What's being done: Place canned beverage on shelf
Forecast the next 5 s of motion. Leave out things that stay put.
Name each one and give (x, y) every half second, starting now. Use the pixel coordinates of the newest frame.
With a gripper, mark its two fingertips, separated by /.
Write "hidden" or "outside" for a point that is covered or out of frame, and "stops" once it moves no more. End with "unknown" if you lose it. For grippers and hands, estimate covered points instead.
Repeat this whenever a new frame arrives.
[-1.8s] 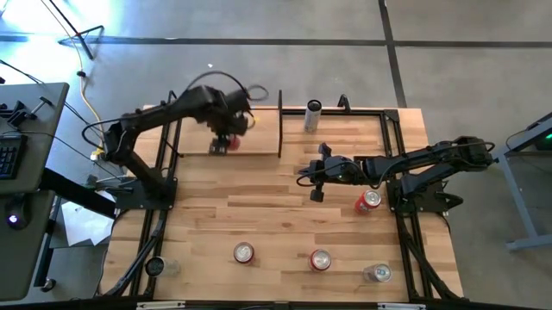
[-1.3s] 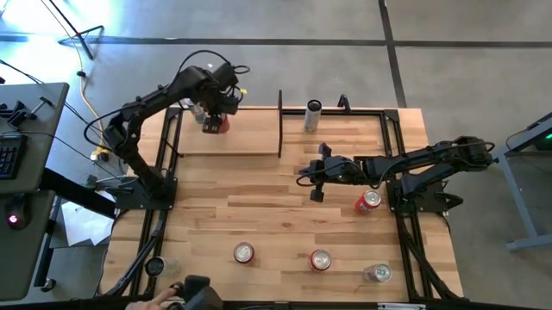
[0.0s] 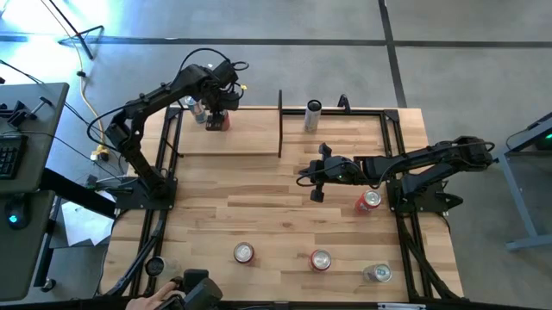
robot's left gripper: (222, 108)/(221, 120) (220, 102)/(220, 118) (221, 98)/(225, 114) (246, 126)/(247, 128) (234, 122)/(234, 122) (227, 120)/(227, 120) (220, 127)/(220, 127) (216, 120)/(216, 120) (215, 122)/(215, 122) (236, 127)/(236, 127) (225, 123)/(225, 123)

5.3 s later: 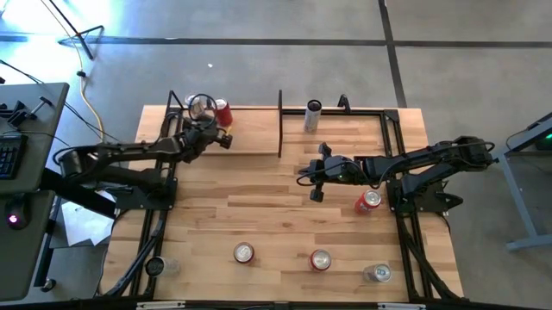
robot's left gripper: (217, 122)/(217, 122) (219, 127)/(219, 127) (214, 119)/(214, 119) (213, 113)/(213, 113) (220, 121)/(220, 121) (227, 121)/(227, 121) (219, 119)/(219, 119) (232, 126)/(232, 126) (235, 115)/(235, 115) (229, 116)/(229, 116) (221, 124)/(221, 124)

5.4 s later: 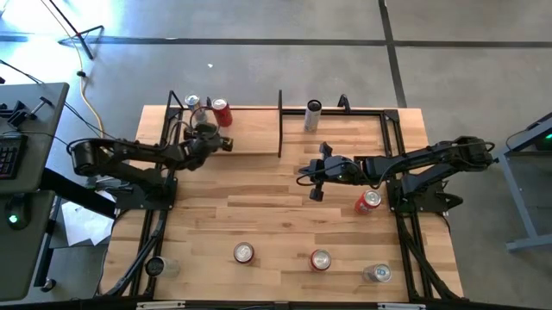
robot's left gripper: (217, 127)/(217, 127) (216, 118)/(216, 118) (213, 111)/(213, 111) (215, 113)/(215, 113) (236, 125)/(236, 125) (248, 113)/(248, 113) (240, 112)/(240, 112) (235, 115)/(235, 115) (227, 116)/(227, 116) (231, 121)/(231, 121) (234, 152)/(234, 152)

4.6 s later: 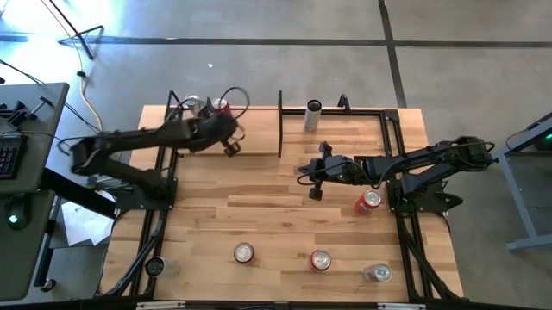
silver can with black lid: (312, 116) (312, 116) (312, 116) (312, 116) (312, 116) (308, 129) (303, 150) (287, 180) (274, 190) (267, 187) (267, 186)
robot's left gripper: (231, 126)/(231, 126) (236, 155)/(236, 155) (236, 157)/(236, 157) (236, 157)/(236, 157) (236, 157)/(236, 157) (237, 158)/(237, 158) (239, 172)/(239, 172) (241, 178)/(241, 178) stops
robot's right gripper: (298, 169)/(298, 169) (302, 158)/(302, 158) (309, 117)/(313, 114) (306, 111)/(322, 104) (306, 106)/(323, 102) (307, 108)/(319, 105) (299, 139)/(307, 129) (280, 201)/(278, 186) (274, 193)/(272, 179) (269, 192)/(269, 170) (269, 211)/(269, 207)

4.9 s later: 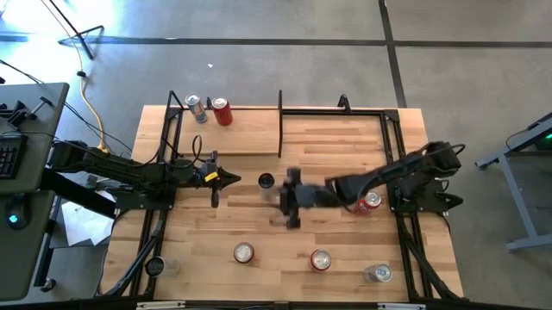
silver can with black lid: (267, 187) (267, 183) (269, 181) (270, 176) (270, 174) (270, 174) (270, 174) (269, 174) (265, 167) (256, 143) (244, 118)
robot's right gripper: (270, 203)/(270, 192) (267, 191)/(267, 190) (280, 178)/(280, 178) (271, 181)/(271, 181) (282, 176)/(282, 176) (271, 179)/(279, 169) (265, 173)/(277, 160) (263, 172)/(273, 159) (259, 175)/(265, 163) (249, 137)/(250, 122) (241, 106)/(240, 93)

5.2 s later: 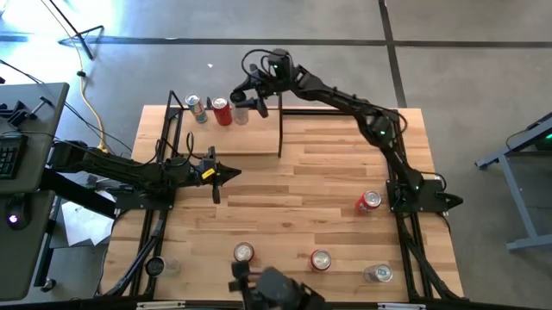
robot's right gripper: (237, 104)/(235, 92) (240, 103)/(238, 92) (241, 107)/(239, 96) (237, 109)/(236, 93) (242, 102)/(241, 87) (237, 123)/(237, 122) (251, 144)/(251, 144) (290, 187)/(290, 187) (313, 224)/(313, 224) (317, 272)/(319, 256) (318, 269)/(321, 249)

